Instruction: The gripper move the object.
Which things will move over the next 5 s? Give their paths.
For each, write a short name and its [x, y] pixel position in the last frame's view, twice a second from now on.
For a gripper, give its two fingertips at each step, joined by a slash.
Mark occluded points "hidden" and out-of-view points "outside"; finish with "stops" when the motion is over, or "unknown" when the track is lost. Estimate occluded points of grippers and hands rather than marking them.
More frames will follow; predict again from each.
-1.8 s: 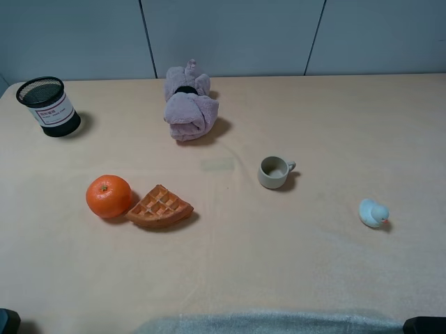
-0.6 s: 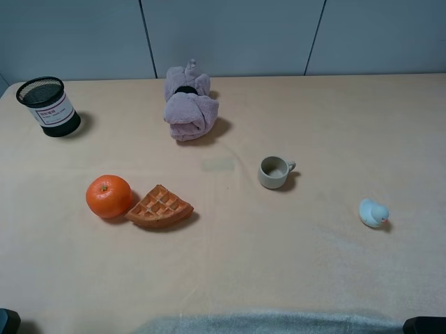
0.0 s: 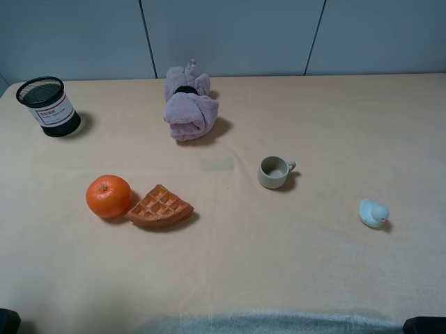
black robot gripper: outside outside outside [0, 69]/[12, 76] [0, 70]/[29, 77] [10, 77]/[52, 84] [25, 86]/[72, 94] [40, 96]/[89, 105] [52, 101]/[88, 109] [61, 103]/[80, 107] [68, 104]/[74, 106]

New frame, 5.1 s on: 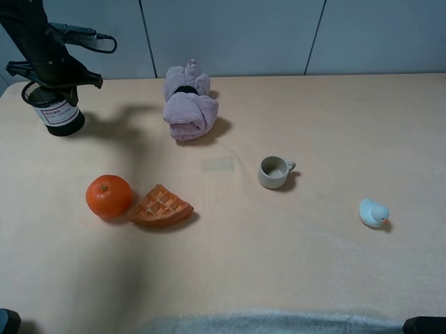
black mesh pen holder with white label: [55, 108] [49, 97] [44, 86] [51, 72] [76, 55] [101, 38] [153, 38] [187, 47] [208, 62] [230, 78] [241, 91]
black robot gripper: [68, 104]/[74, 106] [64, 93]/[70, 95] [60, 82]/[66, 84] [69, 68]/[75, 70] [93, 51]/[100, 53] [119, 35]/[125, 37] [169, 37]/[175, 39] [202, 47]/[208, 49] [224, 63]/[229, 65] [246, 79]/[251, 81] [256, 91]/[260, 94]

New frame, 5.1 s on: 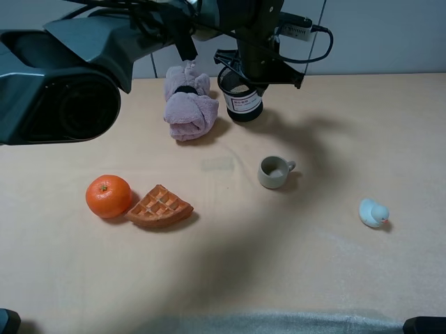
black mesh pen holder with white label: [241, 93] [245, 96] [249, 99] stops
black robot gripper: [256, 94]/[261, 96] [260, 96]/[265, 98] [259, 96]/[268, 99] [251, 92]/[277, 99] [246, 85]/[284, 95] [246, 65]/[286, 76] [242, 46]/[286, 58] [236, 26]/[283, 39] [226, 8]/[276, 21] [168, 2]/[220, 17] [128, 0]/[180, 15]

